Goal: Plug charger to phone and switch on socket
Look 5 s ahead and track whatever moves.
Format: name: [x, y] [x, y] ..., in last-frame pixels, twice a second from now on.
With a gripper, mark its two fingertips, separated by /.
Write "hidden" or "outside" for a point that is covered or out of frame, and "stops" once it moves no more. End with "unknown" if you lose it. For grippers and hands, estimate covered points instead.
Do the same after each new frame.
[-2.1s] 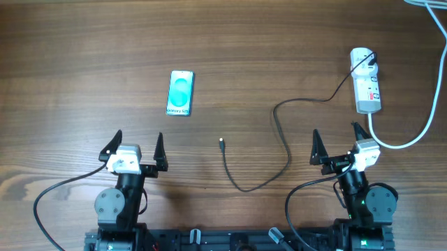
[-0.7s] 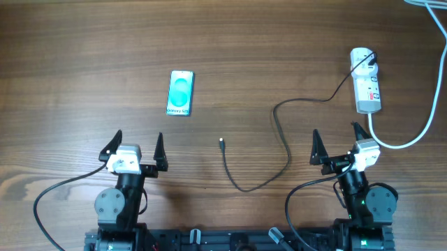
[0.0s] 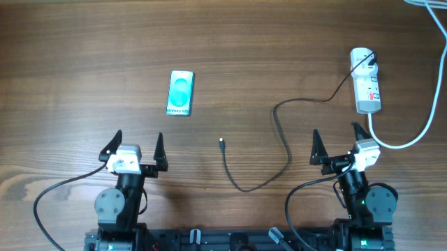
robot's left gripper: [121, 131]/[159, 134] [121, 131]/[159, 134] [134, 137]/[169, 141] [124, 113]/[164, 111] [147, 100]/[180, 87] [159, 88]/[159, 88] [141, 97]/[177, 84] [148, 85]/[182, 76] [164, 89]/[195, 82] [166, 101]/[196, 95] [167, 104]/[191, 100]

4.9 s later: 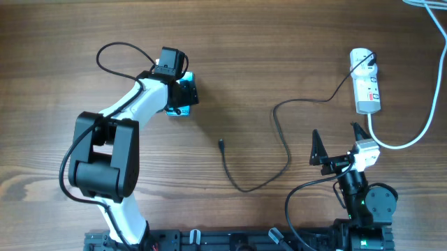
blue-screen Galaxy phone: [180, 93] [177, 109] [177, 124] [178, 124] [184, 125] [185, 125] [186, 124] [186, 124] [188, 123] stops
robot's left gripper: [167, 102]/[192, 97] [166, 121]/[190, 117] [168, 146]/[193, 140] [168, 124]/[197, 117] [173, 126]/[203, 120] [175, 129]/[201, 123] [176, 131]/[206, 125] [175, 132]/[205, 124] [176, 126]/[204, 120] stops

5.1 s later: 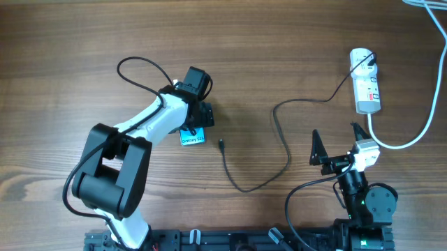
blue-screen Galaxy phone: [190, 123] [190, 123] [190, 123] [190, 123] [189, 123] [189, 124] [189, 126] [191, 125] [191, 125] [188, 125] [189, 114]
robot's left gripper: [178, 125]/[206, 121] [178, 120]/[207, 118] [177, 122]/[204, 119] [175, 122]/[206, 118] [178, 122]/[201, 118] [178, 120]/[200, 116] [177, 125]/[201, 119] [176, 126]/[206, 118] [178, 129]/[203, 122] [179, 128]/[199, 120] [180, 119]/[194, 107]
robot's right gripper: [315, 130]/[352, 124] [315, 130]/[352, 124] [315, 130]/[352, 124] [315, 130]/[352, 124] [315, 130]/[352, 124] [315, 130]/[352, 124] [315, 130]/[352, 124] [315, 130]/[352, 124] [315, 130]/[352, 124] [315, 130]/[352, 124] [299, 140]/[327, 128]

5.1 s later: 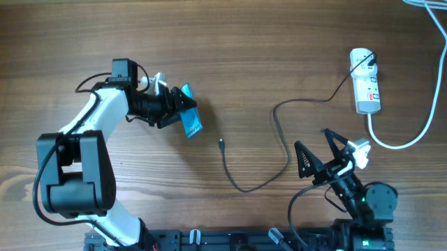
blue-screen Galaxy phone: [189, 111] [200, 111] [221, 123] [229, 128] [230, 128] [230, 126] [223, 114] [215, 100] [198, 83] [190, 83] [189, 78]
robot's left gripper: [184, 116]/[196, 104] [197, 117]/[206, 105] [218, 129]/[229, 118] [226, 135]/[238, 125] [227, 131]/[239, 122] [226, 130]/[239, 121] [225, 122]/[237, 111] [224, 92]/[223, 90] [212, 78]/[210, 86] [200, 76]/[199, 82] [199, 69]/[199, 75]
robot's right gripper: [297, 142]/[324, 130] [295, 114]/[320, 118] [245, 133]/[266, 132] [224, 141]/[253, 144] [216, 140]/[232, 141] [224, 138]/[230, 139] [227, 132]/[227, 132] [214, 116]/[214, 116] [201, 102]/[201, 101] [196, 103]/[197, 102] [196, 97]/[196, 97]

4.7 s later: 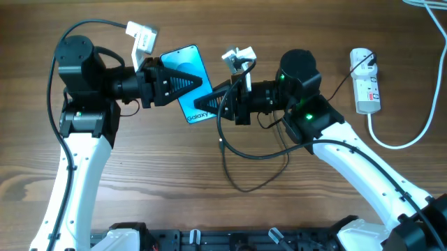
blue-screen Galaxy phone: [189, 84] [189, 74] [189, 71] [189, 68] [189, 67] [189, 66] [199, 87] [208, 109] [221, 123] [238, 132] [245, 134]
robot's left gripper: [200, 76]/[199, 81] [198, 63]/[198, 72] [199, 64]/[199, 74] [198, 64]/[198, 68] [198, 62]/[198, 65] [200, 62]/[200, 64] [206, 74]/[206, 75] [212, 92]/[212, 92] [236, 133]/[236, 133] [249, 132]/[249, 132] [251, 133]/[251, 133]
robot's right gripper: [196, 103]/[197, 103] [195, 93]/[195, 92] [194, 88]/[194, 87] [194, 88]/[194, 87] [194, 87]/[194, 87] [195, 88]/[195, 87] [198, 89]/[200, 79] [240, 73]/[247, 74] [281, 108]/[309, 123] [285, 102]/[314, 118] [285, 102]/[314, 117]

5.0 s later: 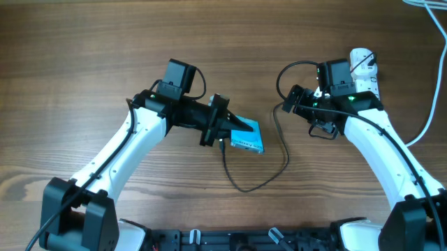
blue-screen Galaxy phone: [245, 134] [243, 132] [242, 130] [242, 130] [242, 130] [242, 130] [242, 130] [242, 130] [225, 117] [200, 108] [174, 100]
robot's left gripper: [251, 133]/[251, 133] [252, 134]/[252, 133] [248, 130]/[248, 129] [248, 130]/[248, 129] [248, 130]/[248, 129] [248, 129]/[248, 129] [248, 129]/[248, 129] [248, 130]/[248, 129] [231, 115]/[232, 115] [175, 92]/[175, 92] [170, 95]/[171, 94]
robot's right gripper: [285, 102]/[314, 117] [285, 102]/[314, 117] [285, 102]/[314, 117] [285, 102]/[314, 117] [285, 102]/[314, 117] [285, 102]/[314, 117] [285, 102]/[314, 117] [285, 102]/[314, 117] [285, 102]/[314, 117] [285, 102]/[314, 117] [258, 118]/[258, 118]

